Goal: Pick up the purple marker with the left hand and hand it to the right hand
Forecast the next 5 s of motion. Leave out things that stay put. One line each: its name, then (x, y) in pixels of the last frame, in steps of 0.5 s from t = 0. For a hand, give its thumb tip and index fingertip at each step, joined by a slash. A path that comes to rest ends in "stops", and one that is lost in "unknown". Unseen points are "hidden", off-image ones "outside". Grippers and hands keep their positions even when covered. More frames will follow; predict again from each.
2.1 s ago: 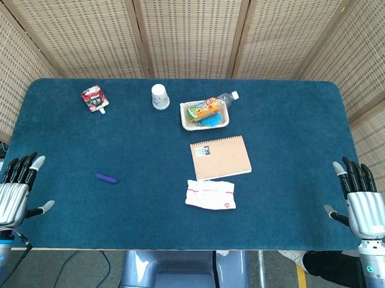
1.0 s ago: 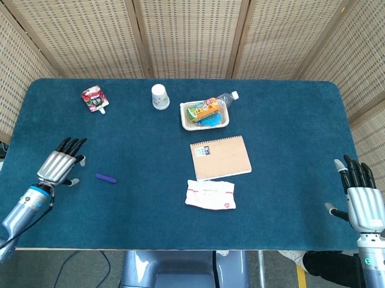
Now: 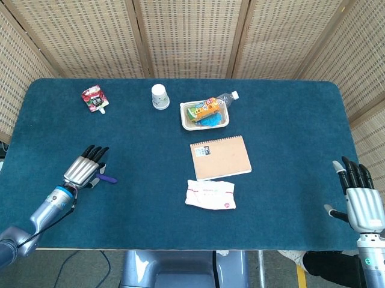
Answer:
purple clay stick: (106, 178) (106, 178) (106, 179) (106, 178) (106, 179) (106, 177) (115, 173) (145, 172) (188, 176) (204, 175) (208, 175)
left hand: (99, 179)/(102, 173) (99, 179)/(102, 173) (99, 179)/(102, 173) (100, 178)/(103, 174) (99, 178)/(102, 174) (99, 176)/(102, 172) (110, 173)/(112, 169) (140, 173)/(142, 168) (184, 177)/(186, 172) (200, 177)/(202, 172) (205, 178)/(207, 172)
right hand: (325, 206)/(334, 161) (325, 205)/(334, 161) (325, 205)/(334, 161) (325, 206)/(334, 161) (325, 206)/(334, 162) (324, 206)/(333, 162) (320, 204)/(327, 163) (308, 198)/(309, 164) (275, 189)/(272, 162) (248, 187)/(241, 164) (234, 184)/(228, 164)

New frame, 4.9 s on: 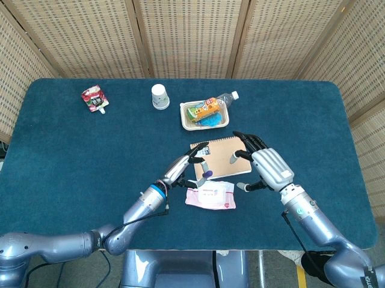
right hand: (238, 184)/(231, 163) (222, 182)/(218, 169) (215, 181)/(212, 170) (214, 180)/(210, 172) (211, 182)/(208, 173) (209, 181)/(207, 173) (211, 178)/(208, 172) (213, 178)/(211, 172) (214, 178)/(213, 172) (215, 177)/(215, 172) (223, 172)/(222, 168)

